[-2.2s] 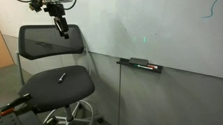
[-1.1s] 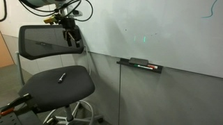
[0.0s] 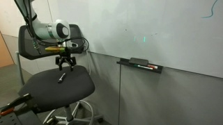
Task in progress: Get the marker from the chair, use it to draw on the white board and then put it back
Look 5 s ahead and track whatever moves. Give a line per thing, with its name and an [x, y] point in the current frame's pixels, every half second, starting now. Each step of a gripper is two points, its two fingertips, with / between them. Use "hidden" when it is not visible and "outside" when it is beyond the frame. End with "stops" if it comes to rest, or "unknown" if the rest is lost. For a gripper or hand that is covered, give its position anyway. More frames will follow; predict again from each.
marker with dark cap: [62, 78] [62, 78] [62, 78] [62, 78] [62, 78] [64, 75] [70, 67] [78, 57] [85, 42] [89, 35] [92, 32]
gripper: [72, 71]/[62, 70] [70, 77]/[60, 76] [66, 79]/[55, 79] [65, 80]/[54, 80] [65, 80]/[60, 80] [65, 79]/[62, 79] [72, 70]/[70, 70] [77, 59]/[75, 60] [84, 44]/[82, 45] [90, 36]/[89, 37] [93, 33]/[91, 34]

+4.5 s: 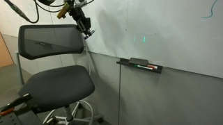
marker with dark cap: [90, 34] [92, 32] [96, 30] [102, 29] [105, 29] [105, 28] [105, 28] [107, 28] [110, 28] [113, 29] [111, 32]
gripper: [91, 36]/[89, 37] [93, 33]/[91, 34] [98, 31]/[96, 32] [104, 30]/[102, 31] [107, 31]/[105, 32] [107, 34]/[105, 35] [105, 31]/[103, 32] [109, 28]/[107, 29] [113, 28]/[111, 30] [114, 31]/[112, 32] [112, 34]/[110, 35]

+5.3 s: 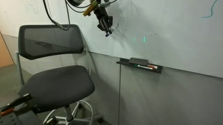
marker with dark cap: [110, 33] [97, 36] [94, 37] [96, 36] [98, 34] [101, 34] [103, 36] [106, 37] [111, 37] [115, 36] [114, 32]
gripper: [111, 34]/[109, 35] [98, 37]/[96, 38] [96, 39]/[94, 40] [97, 37]/[96, 38] [100, 35]/[98, 36] [102, 35]/[101, 37] [104, 37]/[103, 39] [107, 38]/[106, 40] [112, 39]/[110, 40] [116, 38]/[114, 39] [116, 32]/[114, 34]

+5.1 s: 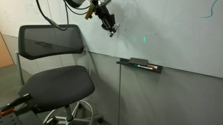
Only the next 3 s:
marker with dark cap: [114, 31] [102, 40] [90, 48] [82, 58] [72, 70] [70, 79] [70, 79]
gripper: [115, 33]/[114, 34] [100, 38]/[99, 39] [89, 51]/[87, 51] [82, 61]/[80, 61] [72, 72]/[70, 72] [71, 74]/[65, 73] [73, 57]/[64, 56]

